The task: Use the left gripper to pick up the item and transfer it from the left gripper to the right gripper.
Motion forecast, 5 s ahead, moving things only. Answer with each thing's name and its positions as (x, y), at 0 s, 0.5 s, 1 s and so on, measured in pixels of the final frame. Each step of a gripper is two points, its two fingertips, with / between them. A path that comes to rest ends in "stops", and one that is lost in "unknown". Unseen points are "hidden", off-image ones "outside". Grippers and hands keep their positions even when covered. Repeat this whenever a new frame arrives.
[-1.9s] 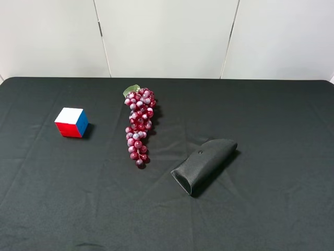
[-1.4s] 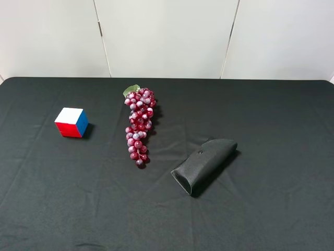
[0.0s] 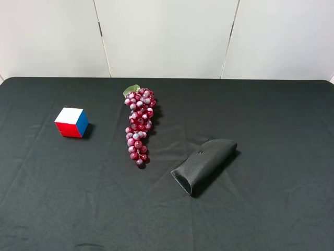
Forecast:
multicolored puzzle cube: (72, 122) (72, 122) (72, 122) (72, 122) (72, 122) (72, 122) (72, 122) (72, 122) (74, 123) (72, 113) (63, 102)
left gripper: outside outside outside outside (6, 118)/(54, 117) (42, 117)/(83, 118) (54, 123)/(92, 123) (58, 125)/(94, 125) (62, 124)/(89, 125) (60, 113)/(85, 115) (48, 102)/(78, 104)

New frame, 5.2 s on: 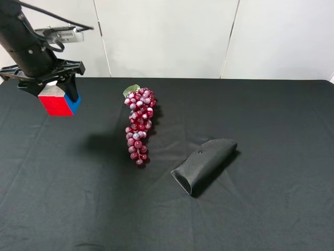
multicolored puzzle cube: (59, 99) (76, 96) (108, 100) (132, 104) (148, 106) (164, 108) (175, 108) (178, 105) (181, 101) (184, 98) (185, 94)
left gripper: (44, 99)/(75, 101) (60, 97)/(92, 96) (93, 101)/(122, 102) (119, 104)/(146, 106) (135, 107)/(162, 107) (151, 110)/(178, 109) (162, 110)/(189, 108) (165, 107)/(192, 103) (168, 104)/(195, 99) (171, 101)/(198, 95) (172, 98)/(201, 90)
right gripper: outside outside outside outside outside outside outside outside outside (210, 123)/(238, 76) (190, 112)/(219, 70)

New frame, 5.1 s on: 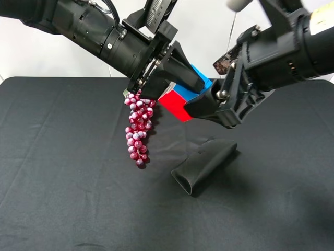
left gripper: (173, 98)/(202, 89) (174, 96)/(203, 86) (174, 95)/(203, 84) (173, 96)/(204, 79) (171, 103)/(208, 75) (168, 98)/(207, 70) (150, 77)/(184, 44) outside outside outside outside
right gripper: (185, 109)/(215, 68) (174, 112)/(203, 72) (170, 112)/(196, 74) (175, 108)/(191, 80) (175, 108)/(191, 80) (174, 107)/(191, 79) (173, 108)/(190, 79) stops

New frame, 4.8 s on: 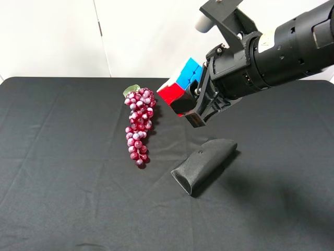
multicolored puzzle cube: (184, 87) (184, 87) (185, 92) (187, 96) (203, 102) (249, 100) (259, 111) (253, 116) (244, 117) (244, 119) (241, 118)
right gripper: (172, 107)/(189, 79) (171, 106)/(189, 79) (173, 111)/(191, 84) (175, 116)/(192, 89) (192, 118)/(209, 93) (237, 111)/(256, 91) (247, 121)/(266, 104) (241, 125)/(260, 109) (234, 126)/(252, 110) (234, 127)/(252, 112) (230, 121)/(260, 112)

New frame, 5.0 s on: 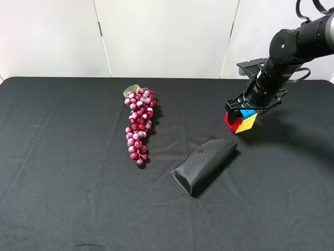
right gripper: (230, 122)/(259, 113) (235, 117)/(266, 107) (247, 111)/(281, 101) (273, 113)/(313, 103) (302, 121)/(333, 111) outside outside outside outside outside outside

